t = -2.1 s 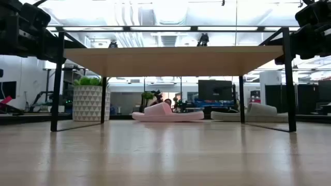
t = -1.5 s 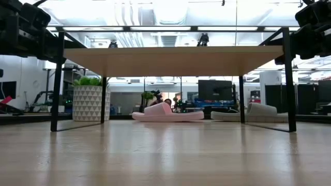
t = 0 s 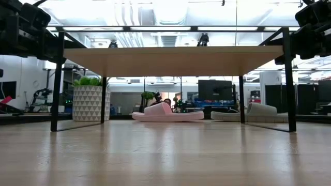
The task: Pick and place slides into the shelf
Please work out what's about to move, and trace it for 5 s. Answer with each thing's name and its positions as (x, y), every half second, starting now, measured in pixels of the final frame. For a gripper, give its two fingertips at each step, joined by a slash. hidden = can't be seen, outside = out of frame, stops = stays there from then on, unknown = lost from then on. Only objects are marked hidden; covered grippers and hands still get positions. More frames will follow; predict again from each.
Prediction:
robot's left gripper: (81, 52)/(81, 52) (81, 52)/(81, 52) (81, 52)/(81, 52) (81, 52)/(81, 52) (82, 46)/(82, 46) (80, 9)/(79, 8) outside outside outside (92, 1)/outside (92, 2)/outside
robot's right gripper: (265, 46)/(265, 46) (265, 46)/(265, 46) (265, 46)/(265, 46) (265, 46)/(265, 46) (264, 33)/(264, 33) outside outside outside outside outside outside

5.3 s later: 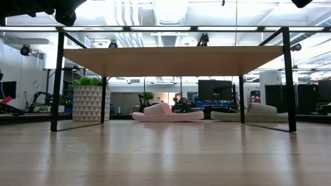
robot's left gripper: (92, 3)/outside (93, 5)/outside (94, 9)/(88, 2) (97, 16)/(92, 8) (99, 20)/(94, 12) (100, 22)/(95, 14) (100, 22)/(95, 14) (101, 25)/(96, 18) stops

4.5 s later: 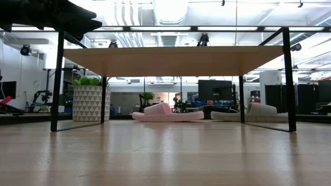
robot's left gripper: (101, 25)/(96, 18) (101, 25)/(96, 18) (101, 25)/(96, 18) (101, 25)/(96, 18) (101, 25)/(96, 18) (101, 25)/(97, 18) (108, 14)/(102, 8) outside outside outside outside

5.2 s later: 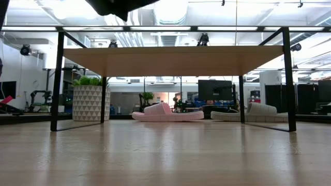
beige slide sandal: hidden hidden hidden (213, 1) (177, 1) (143, 2) (140, 2) (140, 0) hidden hidden hidden

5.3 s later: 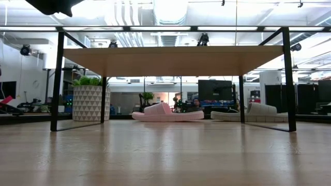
beige slide sandal: hidden (161, 2) (178, 9) (175, 13) (176, 14) (172, 16) (169, 17) (158, 17) (148, 17) (150, 17) (158, 14)

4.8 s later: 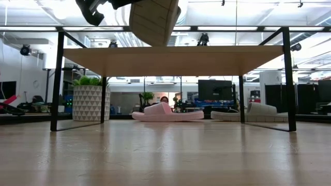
beige slide sandal: (155, 16) (163, 11) (164, 10) (168, 11) (172, 12) (175, 13) (172, 17) (167, 15) stops
robot's right gripper: outside outside outside (178, 5)/(178, 5) (179, 8)/(179, 8) (187, 9)/(187, 9) (185, 20)/(185, 20) (180, 16)/(180, 16) stops

